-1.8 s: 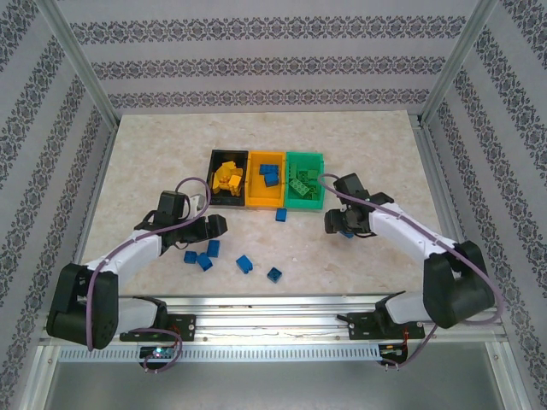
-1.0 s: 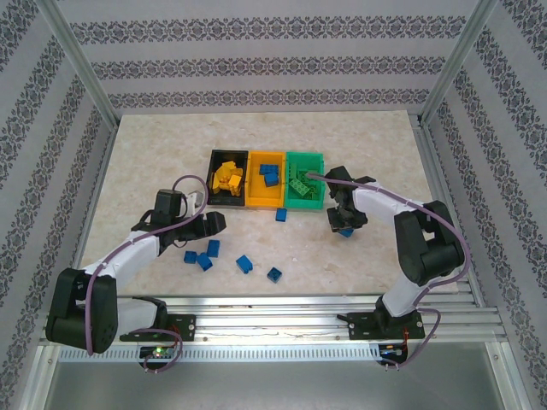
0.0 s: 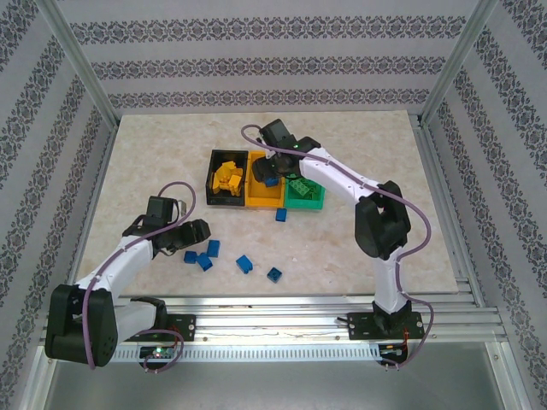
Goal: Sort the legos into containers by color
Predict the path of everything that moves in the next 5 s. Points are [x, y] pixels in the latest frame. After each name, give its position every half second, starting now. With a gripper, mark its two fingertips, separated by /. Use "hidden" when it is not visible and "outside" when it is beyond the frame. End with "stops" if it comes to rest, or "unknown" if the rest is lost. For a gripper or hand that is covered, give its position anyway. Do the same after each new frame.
blue lego brick: [280, 214] hidden hidden hidden hidden hidden hidden hidden [268, 188] stops
blue lego brick: [213, 248] [213, 248] [213, 248] [213, 248] [224, 227] [248, 196] [260, 179] stops
robot's left gripper: [188, 239]/[206, 232] [199, 239]/[217, 236] [207, 242]/[223, 243] [209, 245]/[219, 245] [215, 236]/[223, 236] [250, 182]/[259, 183] [240, 179]/[258, 181] [202, 223]/[222, 223] [197, 265]/[218, 262] [194, 266]/[213, 259] [198, 268]/[217, 262]
robot's right gripper: [260, 173]/[276, 168] [273, 212]/[289, 207] [277, 216]/[293, 211] [271, 218]/[284, 215] [279, 222]/[287, 220] [291, 223]/[300, 221] [279, 201]/[288, 200] [259, 176]/[275, 174] [248, 236]/[263, 227] [240, 270]/[251, 261] [254, 241]/[261, 238]

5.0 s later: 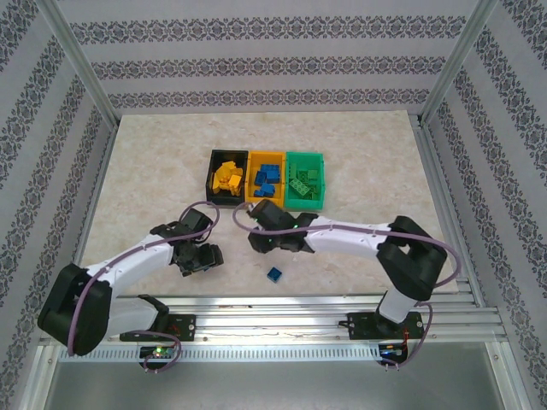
blue lego brick: [204, 261] hidden hidden hidden [261, 171] stops
blue lego brick: hidden hidden [191, 254] [191, 254] [191, 254] [191, 254] [191, 254] [191, 254] [191, 254] [199, 245] [209, 243]
robot's left gripper: [198, 268]/[217, 262] [205, 259]/[214, 257] [219, 222]/[228, 220] [249, 181]/[260, 180] [232, 181]/[260, 183] [185, 208]/[215, 204] [186, 247]/[211, 239] [175, 261]/[201, 252] [188, 253]/[194, 252] [196, 242]/[203, 240] [208, 242]/[214, 240]
robot's right gripper: [254, 240]/[261, 237] [269, 176]/[277, 175] [263, 183]/[278, 181] [278, 249]/[293, 243] [269, 268]/[284, 260] [260, 277]/[274, 267] [261, 274]/[266, 270] [263, 269]/[269, 266] [264, 268]/[270, 264] [269, 240]/[275, 238] [272, 175]/[279, 174]

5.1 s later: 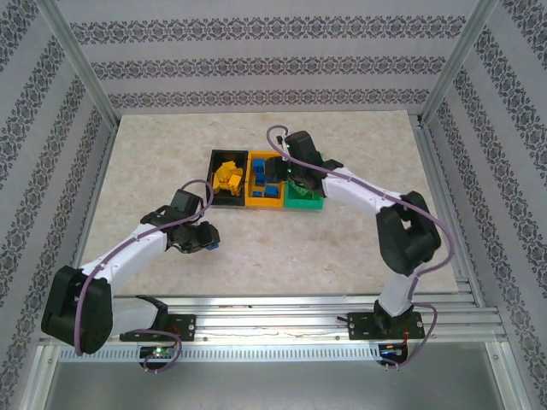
blue lego brick: [211, 243] [216, 241] [225, 228] [238, 206] hidden hidden [272, 169] stops
robot's left gripper: [209, 242]/[216, 240] [215, 239]/[221, 237] [223, 230]/[229, 228] [239, 199]/[245, 198] [253, 170]/[260, 169] [269, 159]/[275, 159] [265, 158]/[277, 159] [255, 173]/[270, 176] [198, 200]/[224, 200] [148, 213]/[179, 204] [140, 202]/[170, 192]
robot's right gripper: [268, 167]/[278, 167] [271, 180]/[285, 178] [293, 210]/[308, 205] [298, 217]/[314, 212] [298, 212]/[313, 207] [299, 211]/[313, 206] [300, 211]/[315, 207] [303, 209]/[318, 205] [330, 203]/[351, 200] [375, 190]/[402, 198] [367, 187]/[398, 193]

